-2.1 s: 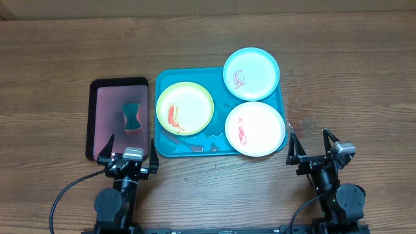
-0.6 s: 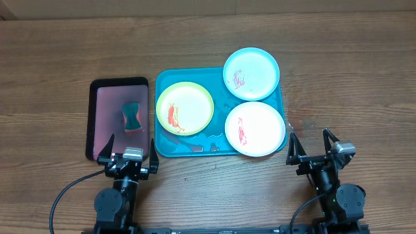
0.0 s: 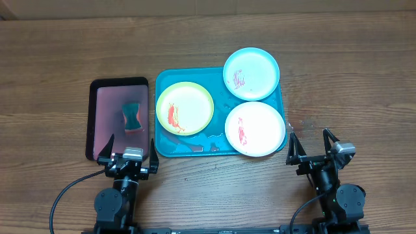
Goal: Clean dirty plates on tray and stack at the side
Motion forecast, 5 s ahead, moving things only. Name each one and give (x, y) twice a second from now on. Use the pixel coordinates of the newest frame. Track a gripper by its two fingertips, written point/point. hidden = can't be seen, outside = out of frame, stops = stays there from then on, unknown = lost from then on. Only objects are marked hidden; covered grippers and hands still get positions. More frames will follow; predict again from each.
robot's left gripper: (115, 135)/(151, 139) (115, 135)/(150, 140) (127, 134)/(162, 142) (124, 121)/(161, 132) (132, 87)/(167, 93) (146, 100)/(175, 100) (102, 95)/(135, 85) (99, 93)/(132, 82) (99, 94)/(132, 82) (104, 101)/(135, 90) (107, 109)/(139, 97)
robot's right gripper: (292, 134)/(324, 130) (293, 134)/(326, 131) (293, 134)/(325, 131) (301, 122)/(340, 114) (294, 91)/(333, 85) (266, 76)/(294, 75) (228, 83)/(244, 84) (212, 99)/(223, 99) (214, 105)/(219, 105) (214, 106)/(214, 106) (215, 106)/(215, 106)

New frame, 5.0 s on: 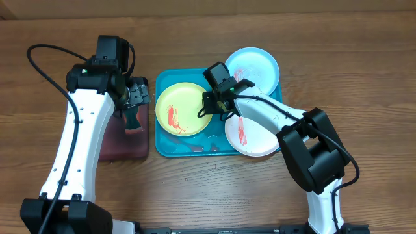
green and pink sponge: (132, 118) (132, 118) (132, 118) (132, 118) (132, 118) (132, 118) (132, 118) (132, 118) (132, 118) (130, 109) (143, 97)
robot's left gripper: (107, 109)/(139, 97) (106, 109)/(139, 97) (107, 106)/(139, 94) (120, 112)/(137, 107) (121, 116)/(132, 113) (125, 112)/(133, 110) (129, 120)/(136, 118) (133, 120)/(133, 120) (134, 121)/(134, 121) (132, 121)/(133, 121) (143, 92)/(143, 92)

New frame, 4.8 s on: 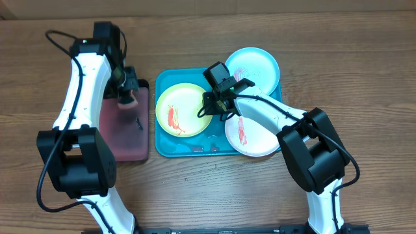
yellow plate: (184, 110) (186, 110) (186, 110) (186, 109) (187, 113) (187, 117) (185, 117) (186, 122) (185, 117) stops
green and pink sponge: (126, 96) (168, 98) (171, 116) (188, 117) (187, 123) (186, 122) (183, 107) (172, 125) (185, 113) (177, 109) (194, 115)
robot's left gripper: (127, 94)/(127, 94) (168, 96)/(169, 96) (173, 112)/(173, 112) (188, 113)/(188, 113) (167, 106)/(167, 106) (195, 125)/(195, 125) (177, 101)/(177, 101) (175, 128)/(175, 128) (185, 111)/(186, 111) (171, 104)/(171, 104) (198, 113)/(198, 113)
robot's right gripper: (215, 107)/(215, 107) (217, 109)/(217, 109) (217, 109)/(217, 109) (217, 109)/(217, 109) (218, 113)/(218, 113) (216, 116)/(216, 116) stops

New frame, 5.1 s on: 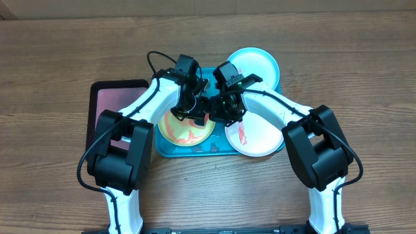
yellow plate: (187, 119) (185, 121) (184, 109) (185, 113) (190, 118) (207, 101) (217, 83) (216, 72) (219, 70) (222, 68) (201, 101)
green and pink sponge: (199, 117) (189, 131) (175, 118) (168, 105) (164, 93) (161, 91) (159, 90) (159, 90) (159, 91) (160, 91) (164, 92)
robot's left gripper: (203, 117)/(203, 117) (189, 133)/(189, 133) (171, 116)/(172, 116) (162, 104)/(162, 104) (166, 90)/(166, 90) (159, 87)/(159, 87) (160, 87)/(160, 87) (160, 87)/(160, 87) (160, 87)/(160, 87) (160, 87)/(160, 87) (165, 87)/(165, 87)
robot's right gripper: (216, 120)/(216, 120) (215, 120)/(215, 120) (212, 119)/(212, 119) (214, 120)/(214, 120) (220, 116)/(220, 116) (240, 100)/(240, 100) (245, 87)/(245, 87) (240, 83)/(240, 83) (246, 84)/(246, 84) (248, 94)/(248, 94) (228, 120)/(228, 120)

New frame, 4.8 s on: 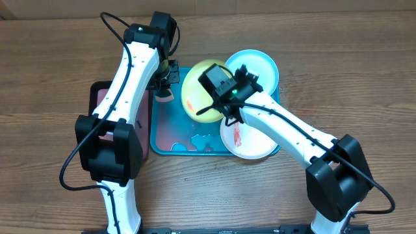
yellow plate: (208, 91) (192, 116) (192, 116) (192, 116) (187, 111) (188, 106) (189, 104) (190, 103) (190, 104) (189, 106) (194, 107)
green and pink sponge: (164, 92) (165, 92) (166, 91) (166, 91) (165, 92) (168, 100) (177, 109) (192, 113) (189, 113) (191, 117) (180, 93)
robot's left gripper: (164, 87)/(164, 87) (165, 87)/(165, 87) (165, 86)/(166, 86) (165, 86)/(166, 86) (165, 87)/(165, 87) (173, 96)/(173, 96) (167, 110)/(167, 110) (194, 109)/(194, 109) (167, 110)/(167, 110) (195, 116)/(195, 116) (176, 80)/(176, 80)
robot's right gripper: (235, 106)/(235, 106) (213, 123)/(225, 125) (216, 104)/(227, 101) (215, 108)/(223, 106) (217, 110)/(217, 110) (219, 111)/(219, 111) stops

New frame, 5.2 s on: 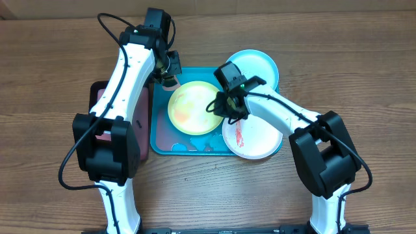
yellow plate: (197, 108) (212, 97) (217, 85) (217, 78) (216, 82) (218, 94) (220, 107) (229, 95) (287, 86) (319, 103) (318, 105)
robot's left gripper: (169, 76)/(170, 76) (166, 76)/(167, 76) (166, 76)/(167, 76) (166, 76)/(167, 76) (166, 76)/(167, 76) (165, 77)/(165, 77) (165, 78)/(165, 78) (165, 78)/(165, 78) (165, 81)/(165, 81) stops
robot's right gripper: (228, 111)/(228, 111) (242, 97)/(242, 97) (244, 97)/(244, 97) (240, 92)/(240, 92) (240, 95)/(240, 95) (252, 104)/(252, 104) (248, 109)/(248, 109) (256, 102)/(256, 102) (332, 97)/(332, 97) (342, 121)/(345, 124) (325, 106)/(336, 113)

